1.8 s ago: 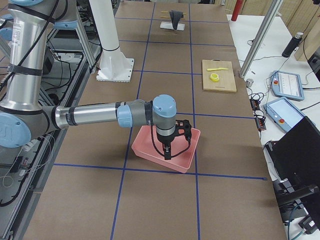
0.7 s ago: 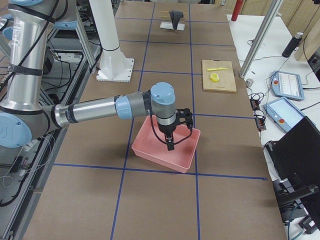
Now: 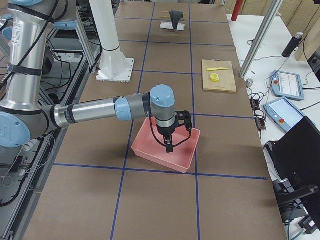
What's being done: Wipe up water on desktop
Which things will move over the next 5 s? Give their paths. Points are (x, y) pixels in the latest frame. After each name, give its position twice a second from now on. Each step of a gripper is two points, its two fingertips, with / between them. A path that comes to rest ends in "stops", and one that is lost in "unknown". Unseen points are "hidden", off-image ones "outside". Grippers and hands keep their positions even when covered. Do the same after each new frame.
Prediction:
robot's left gripper: outside outside outside (184, 5)/(183, 8) (180, 10)/(179, 13) stops

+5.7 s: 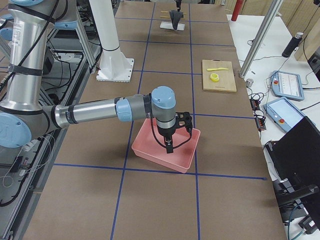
dark grey cloth: (175, 18) (175, 18) (175, 18) (175, 18) (176, 18) (176, 17) (175, 16) (177, 14) (181, 13) (185, 11) (188, 10)
robot's left gripper: (180, 12)/(179, 13) (180, 12)/(179, 14) (179, 13)/(179, 14) (179, 13)/(178, 15) (179, 14)/(179, 14) (179, 14)/(178, 14) (179, 13)/(179, 13) (180, 12)/(180, 12) (185, 9)/(185, 9) (191, 6)/(191, 6) (193, 5)/(193, 5)
robot's right gripper: (167, 135)/(170, 151) (167, 135)/(170, 152) (167, 136)/(170, 152) (167, 136)/(170, 152) (167, 136)/(170, 152) (167, 136)/(170, 152) (168, 135)/(171, 151) (169, 133)/(172, 149) (173, 129)/(177, 144) (180, 113)/(185, 127) (186, 88)/(192, 100)

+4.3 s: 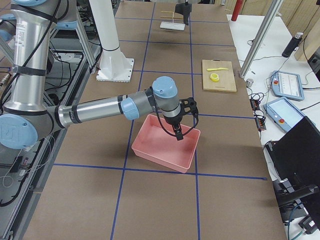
dark grey cloth: (183, 11) (186, 11) (188, 12) (188, 17) (185, 24) (181, 33) (177, 37) (173, 38) stops
robot's left gripper: (188, 7)/(188, 7) (192, 5)/(192, 5) (193, 4)/(194, 4) (194, 8)/(194, 8) (191, 20)/(191, 20) (187, 26)/(187, 26) (180, 31)/(181, 31) (176, 31)/(176, 31) (176, 31)/(177, 31) stops
robot's right gripper: (176, 123)/(181, 138) (184, 101)/(190, 114) (186, 78)/(192, 89) (184, 61)/(189, 72) (179, 52)/(185, 61) (175, 47)/(182, 54) (175, 49)/(183, 52) (173, 49)/(182, 53) stops

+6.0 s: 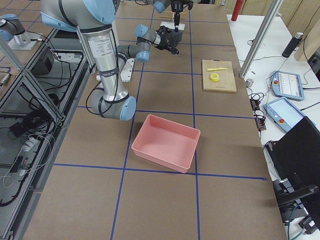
dark grey cloth: (173, 40) (173, 40) (174, 41) (173, 40) (173, 40) (173, 39) (173, 43) (173, 49) (173, 54) (174, 57) (176, 60)
robot's left gripper: (178, 32)/(178, 32) (179, 31)/(179, 31) (179, 32)/(180, 32) (179, 31)/(179, 31) (179, 31)/(179, 30) (179, 30)/(179, 30) (180, 29)/(180, 29) (185, 27)/(186, 25) (192, 17)/(194, 14) (205, 7)/(204, 7) outside/(206, 1)
robot's right gripper: (170, 50)/(178, 53) (170, 50)/(178, 53) (171, 50)/(178, 53) (172, 51)/(178, 53) (173, 51)/(179, 54) (177, 53)/(178, 53) (177, 52)/(178, 53) (178, 52)/(178, 52) (180, 53)/(180, 53) (182, 54)/(183, 55) (184, 57)/(184, 57)

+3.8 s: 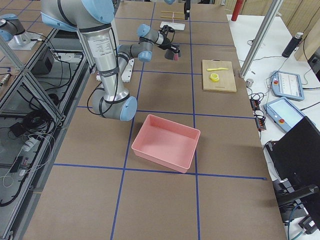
dark grey cloth: (173, 53) (174, 56) (175, 59) (177, 62) (179, 70) (181, 80) (183, 86) (184, 85) (185, 83) (185, 81) (183, 71)
robot's left gripper: (188, 20)/(190, 18) (201, 10)/(201, 8) (210, 0)/(207, 3) outside outside outside stops
robot's right gripper: (179, 52)/(179, 52) (182, 54)/(182, 54) (183, 56)/(184, 56) (184, 61)/(185, 61) (184, 69)/(184, 69) (182, 78)/(182, 78) (186, 92)/(187, 92) (190, 106)/(190, 106) (185, 91)/(185, 91) (180, 71)/(180, 71) (179, 61)/(179, 62)

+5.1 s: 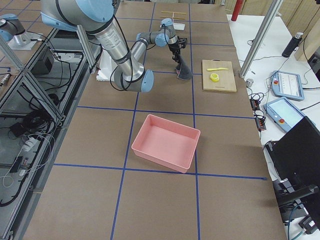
dark grey cloth: (183, 70) (184, 84) (185, 99) (185, 102) (182, 91) (178, 80) (175, 83) (172, 88) (171, 87) (171, 85) (171, 79)
robot's right gripper: (179, 63)/(179, 64) (182, 84)/(182, 84) (181, 106)/(181, 106) (180, 102)/(180, 102) (176, 77)/(176, 77) (172, 64)/(172, 64) (170, 81)/(170, 81) (168, 97)/(168, 97) (168, 109)/(168, 109) (168, 89)/(168, 89) (167, 69)/(167, 69)

